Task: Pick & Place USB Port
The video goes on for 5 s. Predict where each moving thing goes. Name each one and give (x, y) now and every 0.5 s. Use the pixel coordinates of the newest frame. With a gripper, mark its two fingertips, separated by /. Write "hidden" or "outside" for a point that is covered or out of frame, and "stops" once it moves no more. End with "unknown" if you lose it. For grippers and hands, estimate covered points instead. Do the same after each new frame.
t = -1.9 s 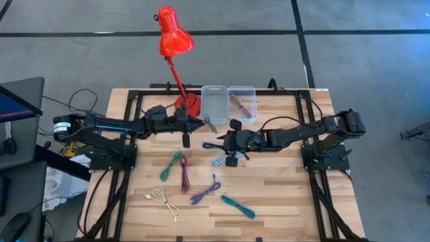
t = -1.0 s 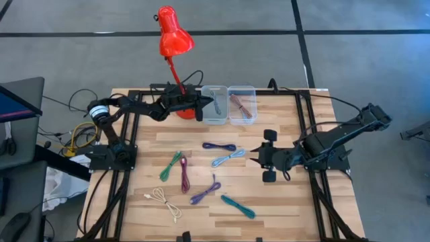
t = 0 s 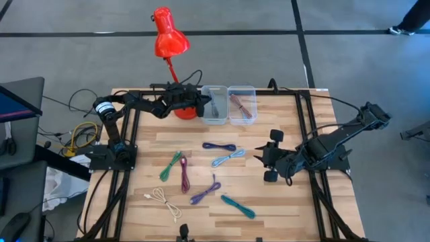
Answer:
robot's left gripper: (210, 99)/(211, 100) (214, 102)/(215, 103) (214, 101)/(216, 104) (218, 103)/(220, 108) (205, 127)/(205, 130) (178, 148)/(178, 149) stops
robot's right gripper: (255, 156)/(256, 151) (255, 156)/(256, 150) (255, 156)/(256, 150) (257, 155)/(258, 149) (268, 156)/(269, 150) (279, 157)/(281, 151) (271, 164)/(273, 159) (255, 173)/(255, 168) (242, 194)/(240, 188) (244, 167)/(244, 163) (253, 152)/(253, 149)

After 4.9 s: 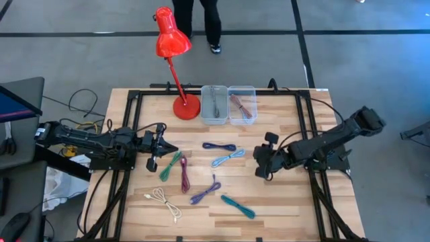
navy coiled cable: (219, 146) (219, 146) (219, 146) (219, 146) (219, 146) (219, 146) (219, 144) (216, 139) (216, 118) (215, 103) (214, 106)
robot's right gripper: (253, 154)/(254, 151) (246, 139)/(247, 136) (239, 143)/(240, 140) (233, 154)/(233, 151) (231, 154)/(231, 150) (228, 154)/(229, 150) (228, 150)/(228, 150) (224, 146)/(224, 146) (228, 123)/(228, 123) (222, 111)/(222, 111) (218, 111)/(218, 111)

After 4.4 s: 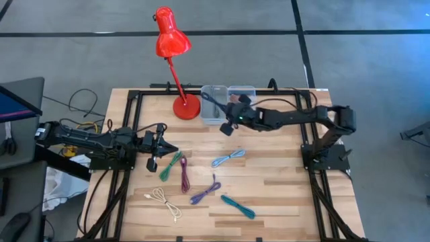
light blue coiled cable: (228, 158) (228, 158) (228, 158) (228, 158) (228, 158) (228, 158) (227, 153) (227, 149) (226, 144) (231, 120) (239, 104)
robot's right gripper: (223, 111)/(223, 111) (219, 111)/(219, 111) (218, 112)/(219, 110) (220, 130)/(221, 126) (231, 154)/(230, 150) (236, 160)/(235, 152) (239, 161)/(238, 154) (236, 155)/(236, 155) (237, 144)/(237, 144) (241, 123)/(241, 123) (249, 108)/(249, 108)

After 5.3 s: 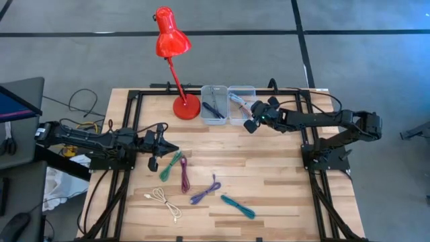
robot's right gripper: (251, 109)/(251, 109) (250, 110)/(251, 109) (244, 120)/(245, 118) (240, 131)/(241, 128) (243, 169)/(242, 166) (246, 182)/(245, 177) (246, 191)/(246, 183) (235, 198)/(236, 191) (233, 201)/(234, 193) (235, 205)/(236, 198) (236, 209)/(237, 201)

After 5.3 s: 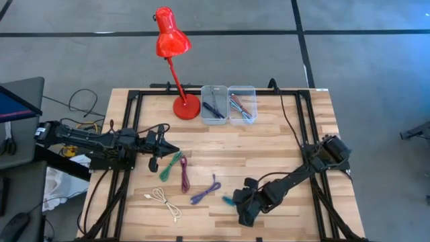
teal coiled cable: (239, 207) (239, 196) (240, 185) (240, 174) (241, 148) (242, 121) (238, 108) (229, 103) (221, 98) (213, 99) (206, 102)
robot's right gripper: (238, 207)/(239, 200) (238, 207)/(239, 203) (237, 200)/(237, 199) (239, 172)/(239, 172) (242, 147)/(242, 147) (240, 119)/(240, 119) (239, 101)/(239, 101) (235, 101)/(235, 101) (220, 94)/(220, 94) (209, 101)/(209, 101) (208, 99)/(210, 95)

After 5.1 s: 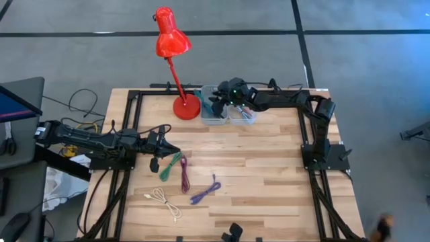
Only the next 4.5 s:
purple coiled cable: (206, 192) (206, 192) (206, 192) (206, 192) (206, 192) (206, 191) (205, 189) (207, 179) (209, 159) (212, 140)
robot's right gripper: (208, 98)/(212, 93) (212, 121)/(213, 115) (215, 161)/(214, 156) (219, 185)/(217, 179) (215, 189)/(213, 183) (216, 191)/(214, 186) (216, 189)/(215, 188) (214, 181)/(214, 181) (215, 161)/(215, 161) (219, 141)/(219, 141)

